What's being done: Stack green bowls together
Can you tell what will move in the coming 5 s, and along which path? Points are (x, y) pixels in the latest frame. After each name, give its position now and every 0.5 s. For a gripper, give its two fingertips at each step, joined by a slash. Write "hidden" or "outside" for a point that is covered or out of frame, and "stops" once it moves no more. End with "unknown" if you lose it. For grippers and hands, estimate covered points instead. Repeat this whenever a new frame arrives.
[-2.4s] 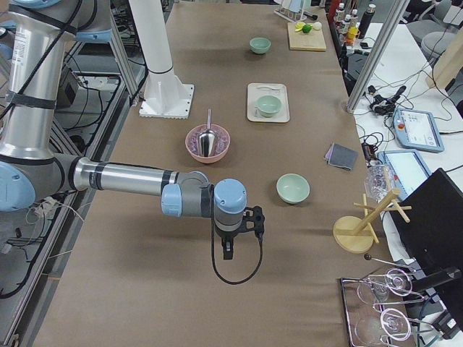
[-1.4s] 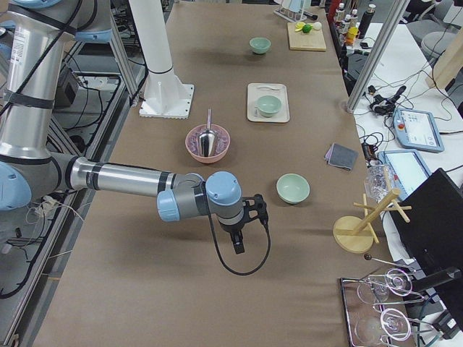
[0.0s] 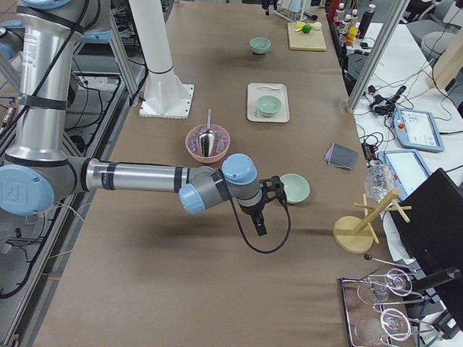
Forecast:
green bowl: (260, 46) (260, 46) (260, 46) (260, 46) (259, 46) (260, 52) (261, 58) (263, 68) (265, 83) (266, 96) (267, 99)
robot's left gripper: (277, 8)/(269, 13) (270, 23)/(265, 29) (266, 33)/(263, 37) (264, 38)/(262, 40) (264, 40)/(264, 40) (264, 40)/(264, 41) (267, 48)/(266, 49) (263, 67)/(263, 67) (263, 78)/(263, 78) (268, 88)/(268, 89) (270, 91)/(270, 91)

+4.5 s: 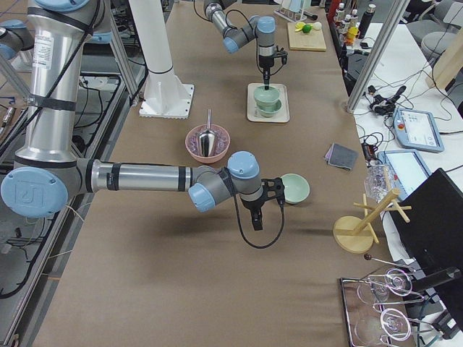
robot's left gripper: (268, 88)/(268, 88) (269, 91)/(269, 91) (271, 93)/(271, 93) (271, 94)/(271, 95) (271, 95)/(271, 95) (272, 96)/(272, 96) (272, 92)/(271, 98) (273, 85)/(272, 92) (273, 58)/(270, 65) (279, 24)/(274, 30) (275, 14)/(271, 20)
robot's right gripper: (258, 205)/(260, 227) (258, 205)/(261, 227) (258, 204)/(261, 226) (259, 204)/(261, 226) (258, 204)/(261, 226) (258, 205)/(261, 226) (258, 205)/(261, 227) (258, 208)/(260, 230) (263, 209)/(265, 231) (285, 203)/(288, 224) (293, 189)/(295, 208)

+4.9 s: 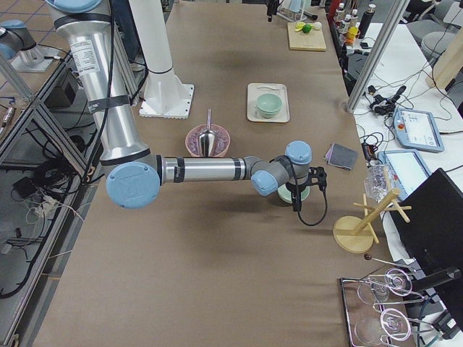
green bowl: (293, 188) (293, 188) (292, 188) (291, 189) (294, 182) (292, 154) (288, 121) (283, 97) (277, 93) (274, 97) (272, 101)
robot's left gripper: (276, 14)/(271, 21) (275, 14)/(270, 20) (274, 13)/(270, 20) (274, 14)/(270, 20) (273, 14)/(269, 21) (276, 6)/(271, 13) outside/(272, 1) stops
robot's right gripper: (293, 190)/(296, 210) (291, 192)/(293, 209) (291, 200)/(291, 207) (291, 202)/(291, 205) (294, 197)/(294, 198) (297, 169)/(297, 170) (286, 128)/(286, 129) (276, 105)/(276, 105) (267, 101)/(267, 102) (264, 105)/(264, 105) (263, 108)/(262, 109)

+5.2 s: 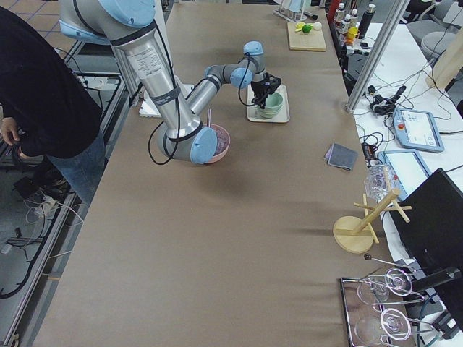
robot's left gripper: outside outside outside outside outside outside outside outside/(268, 0) outside outside outside
robot's right gripper: (263, 109)/(262, 109) (263, 109)/(263, 109) (263, 108)/(263, 109) (263, 109)/(263, 109) (263, 109)/(263, 110) (263, 109)/(262, 110) (263, 108)/(262, 109) (270, 103)/(265, 111) (285, 114)/(280, 127) (290, 156)/(291, 172) (265, 208)/(268, 231)

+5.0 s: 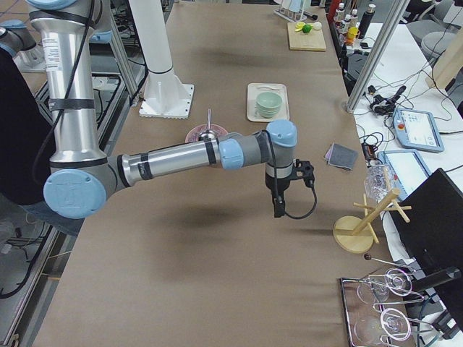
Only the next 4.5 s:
robot's right gripper: (263, 211)/(266, 234) (233, 231)/(232, 256) (231, 231)/(229, 256) (231, 228)/(229, 253) (230, 226)/(228, 251) (230, 224)/(229, 249) stops

